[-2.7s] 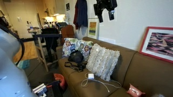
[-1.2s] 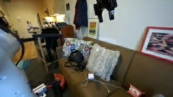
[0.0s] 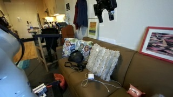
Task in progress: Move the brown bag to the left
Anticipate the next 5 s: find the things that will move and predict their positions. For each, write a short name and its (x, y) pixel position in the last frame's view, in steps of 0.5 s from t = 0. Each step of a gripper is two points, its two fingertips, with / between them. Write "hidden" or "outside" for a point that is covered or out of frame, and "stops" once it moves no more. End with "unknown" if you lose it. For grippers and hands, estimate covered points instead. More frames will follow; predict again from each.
gripper: (111, 20)/(101, 23) (111, 21)/(102, 23) (114, 21)/(104, 23) (122, 22)/(112, 24) (125, 35)/(115, 36) (127, 46)/(116, 45) (126, 58)/(115, 55) (126, 64)/(115, 60) (131, 70)/(120, 66) (153, 48)/(138, 49) (155, 52)/(141, 52)

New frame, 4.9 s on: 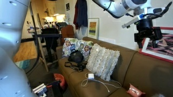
gripper: (155, 48)/(141, 48) (155, 65)/(141, 63) (154, 79)/(141, 75) (150, 91)/(137, 85) (149, 94)/(136, 88) outside/(128, 91) outside/(125, 92) outside/(125, 91) outside/(122, 90) outside outside

